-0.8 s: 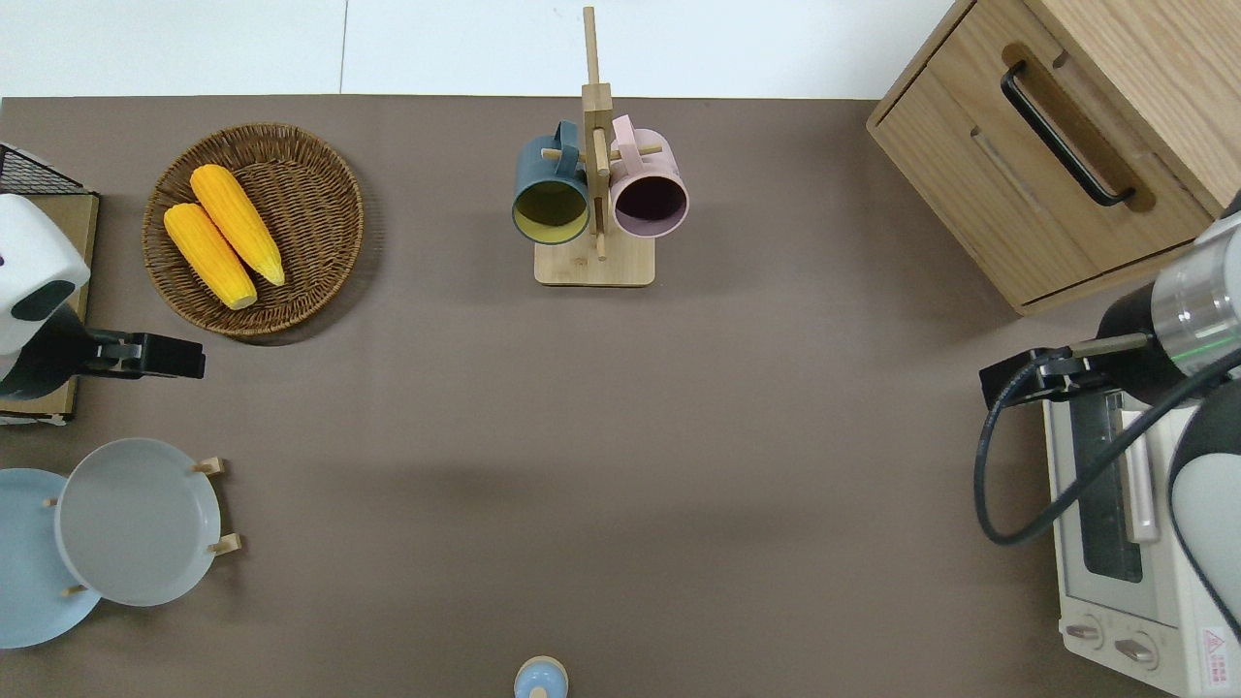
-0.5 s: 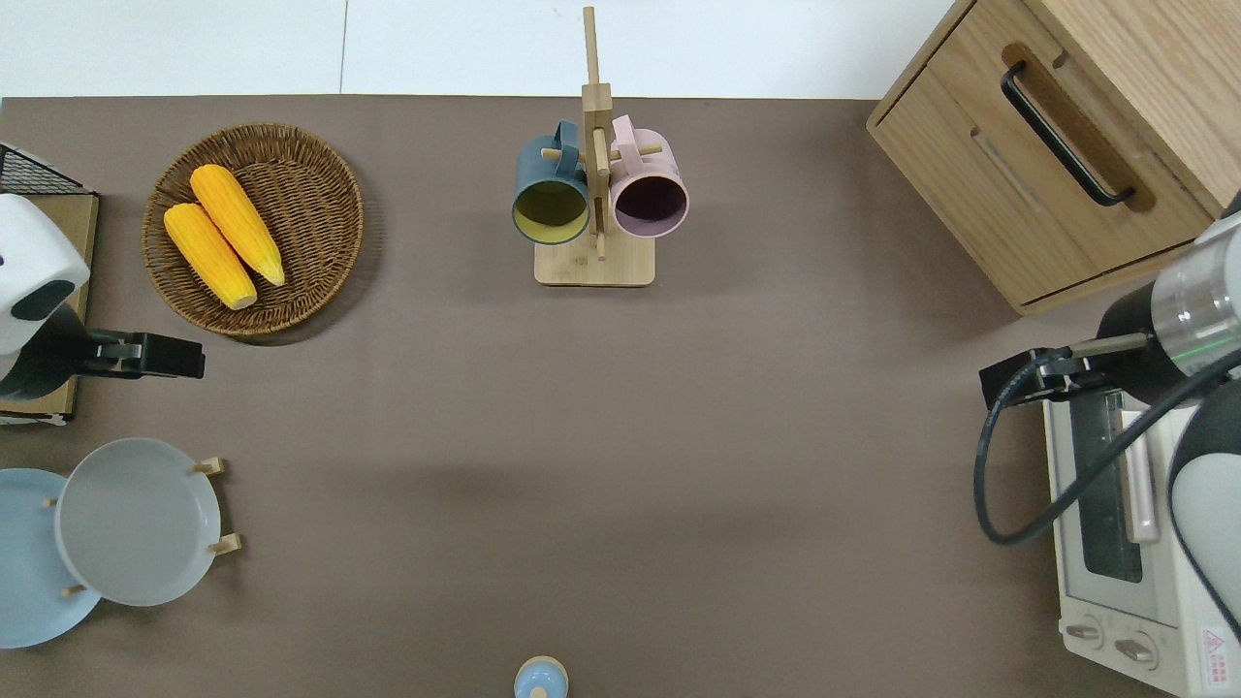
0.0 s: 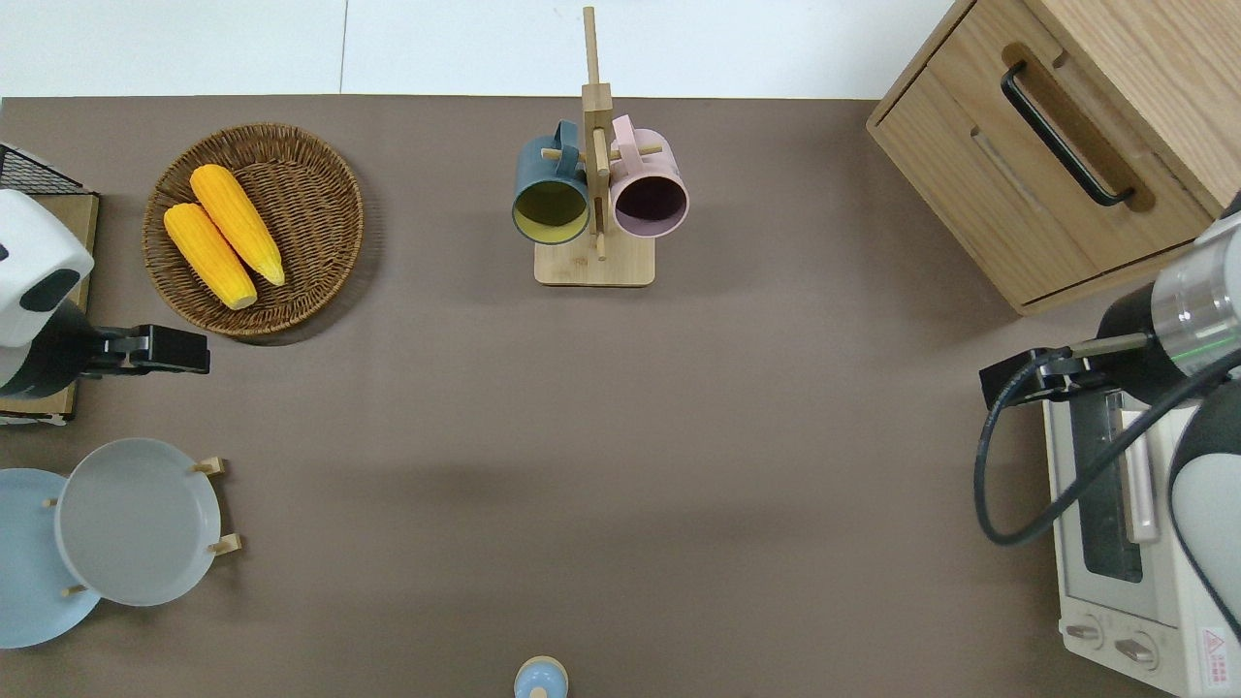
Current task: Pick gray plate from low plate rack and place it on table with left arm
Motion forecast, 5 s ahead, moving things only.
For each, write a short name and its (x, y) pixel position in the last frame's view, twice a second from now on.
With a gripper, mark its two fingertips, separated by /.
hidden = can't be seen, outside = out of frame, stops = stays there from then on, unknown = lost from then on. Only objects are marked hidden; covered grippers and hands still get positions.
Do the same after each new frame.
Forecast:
gray plate: (138, 522) (138, 522) (138, 522) (138, 522) (138, 522) (138, 522) (138, 522) (138, 522) (138, 522) (116, 516) (80, 516)
robot's left gripper: (206, 363)/(105, 369) (208, 375)/(109, 382) (162, 424)/(58, 436) (73, 454)/outside (86, 489)/outside (122, 512)/(27, 538) (129, 519)/(37, 544) (108, 525)/(72, 533) (91, 522)/(73, 526) (63, 518)/(48, 521) (4, 515)/outside

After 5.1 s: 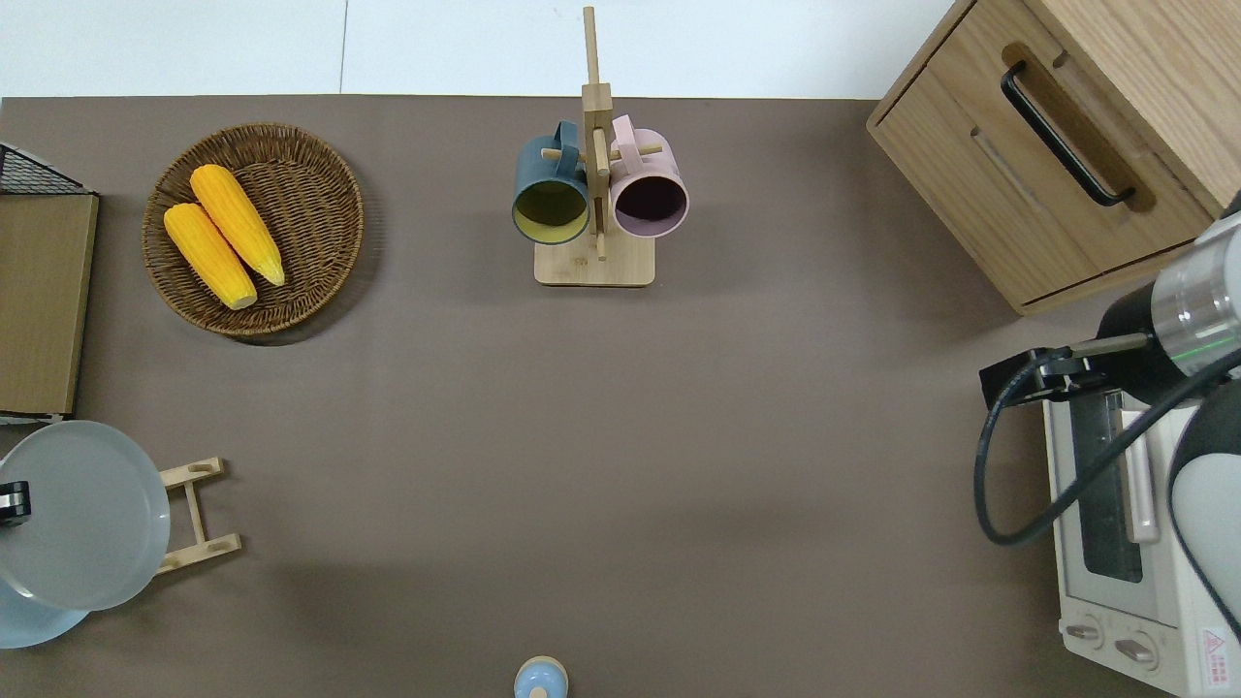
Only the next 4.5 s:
gray plate: (76, 516) (194, 499) (267, 499) (331, 506) (363, 512) (383, 510) (397, 508) stops
robot's left gripper: (3, 515)/outside (112, 497)/(98, 500) (238, 490)/(227, 491) (285, 491)/(276, 491) (338, 498)/(329, 497) (351, 498)/(319, 494) (296, 477)/(250, 472) (194, 408)/(112, 414) (156, 378)/(57, 382) (181, 370)/(78, 382)

